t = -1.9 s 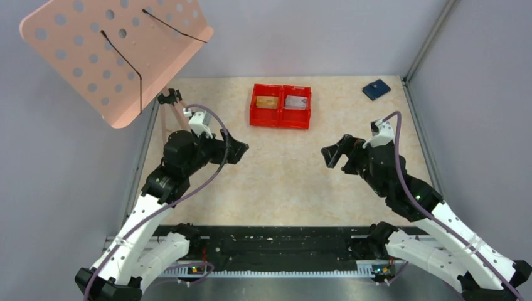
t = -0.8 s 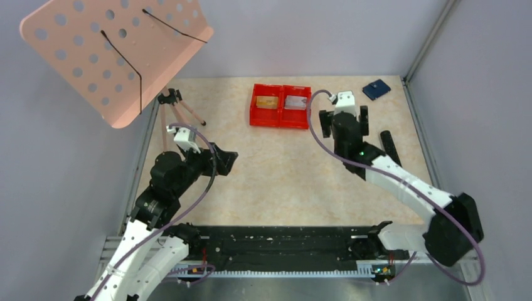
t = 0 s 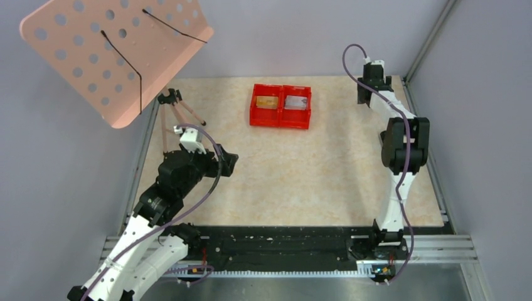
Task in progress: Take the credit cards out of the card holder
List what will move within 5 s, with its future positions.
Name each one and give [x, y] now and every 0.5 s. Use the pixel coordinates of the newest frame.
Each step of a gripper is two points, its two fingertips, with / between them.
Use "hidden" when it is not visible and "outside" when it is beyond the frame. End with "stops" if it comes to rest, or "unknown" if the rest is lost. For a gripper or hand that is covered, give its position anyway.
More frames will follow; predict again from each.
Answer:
navy blue card holder: hidden [377, 89] [377, 88] [377, 97] [363, 123] [333, 158] [307, 187] stops
robot's left gripper: [215, 153]/[236, 155] [214, 154]/[236, 155] [213, 154]/[236, 155] [212, 154]/[235, 155] [214, 154]/[236, 156] [213, 157]/[235, 158] [220, 163]/[241, 164] [245, 171]/[263, 172] [284, 185]/[295, 187] [294, 195]/[300, 196] [297, 205]/[301, 206]
robot's right gripper: [366, 100]/[382, 99] [367, 103]/[378, 99] [374, 99]/[375, 99] [375, 108]/[375, 108] [363, 131]/[363, 131] [328, 163]/[328, 163] [306, 206]/[307, 206] [309, 199]/[315, 199] [313, 197]/[321, 200] [313, 198]/[322, 203] [314, 197]/[326, 202]

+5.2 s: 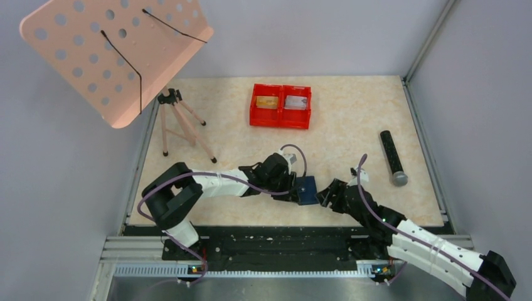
robot's left gripper: [294, 201]/[299, 201] [295, 197]/[301, 197] [297, 200]/[300, 200] [295, 200]/[300, 200] [296, 187]/[306, 188] [294, 194]/[304, 195] [300, 194]/[300, 194] [295, 194]/[295, 194] [292, 198]/[292, 198] [296, 195]/[296, 195] [296, 196]/[296, 196]
robot's right gripper: [317, 194]/[329, 198] [309, 193]/[319, 196] [308, 193]/[315, 196] [312, 194]/[312, 194] [312, 196]/[312, 196] [311, 197]/[312, 197] [312, 197]/[312, 197] [316, 197]/[319, 199] [313, 190]/[328, 194] [303, 199]/[322, 200] [302, 199]/[321, 200]

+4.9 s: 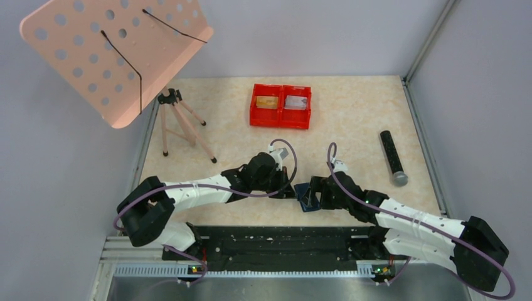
robot's right gripper: [302, 199]/[320, 200] [305, 197]/[322, 198] [311, 194]/[328, 195] [324, 189]/[340, 192] [332, 189]/[346, 193] [299, 188]/[306, 188] [293, 191]/[298, 191] [301, 190]/[307, 191] [315, 194]/[322, 195] [317, 191]/[322, 192] [298, 189]/[303, 190]

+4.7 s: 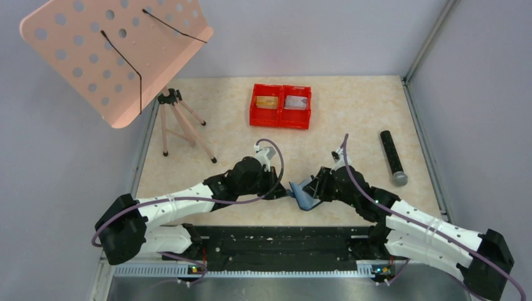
robot's right gripper: [303, 188]/[309, 188] [296, 190]/[302, 190] [300, 193]/[305, 194] [312, 192]/[317, 193] [318, 187]/[323, 188] [297, 189]/[302, 190] [291, 194]/[302, 195] [290, 196]/[301, 197] [293, 196]/[303, 197] [298, 195]/[307, 196] [303, 196]/[313, 197]

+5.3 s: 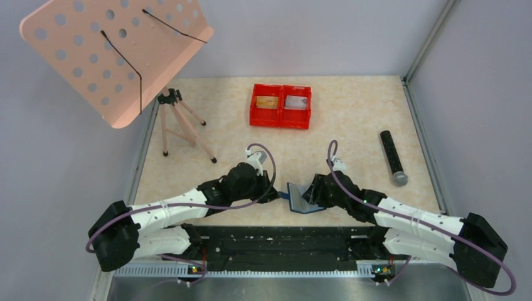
robot's left gripper: [279, 195]/[279, 195] [277, 196]/[277, 196] [276, 198]/[276, 198] [275, 199]/[276, 199] [276, 190]/[282, 190] [286, 194]/[290, 194] [285, 200]/[288, 200] stops

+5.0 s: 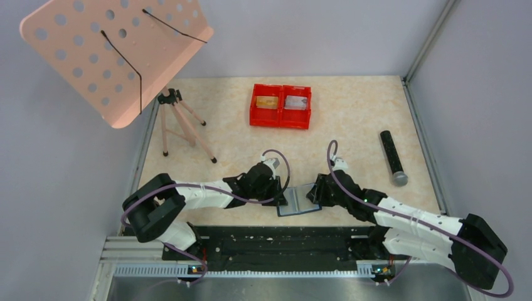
robot's left gripper: [284, 203]/[287, 203] [284, 203]/[287, 203] [284, 204]/[287, 204] [284, 204]/[287, 204] [284, 204]/[287, 204] [281, 202]/[284, 202] [281, 186]/[285, 186] [278, 184]/[281, 184] [279, 185]/[282, 185] [286, 189]/[289, 189] [286, 200]/[291, 199]
robot's right gripper: [308, 195]/[314, 195] [305, 197]/[312, 198] [302, 196]/[308, 196] [301, 196]/[306, 197] [298, 196]/[307, 196] [294, 195]/[305, 195] [292, 196]/[300, 196] [284, 201]/[292, 200] [277, 204]/[286, 203] [288, 194]/[296, 193] [303, 192]/[312, 192]

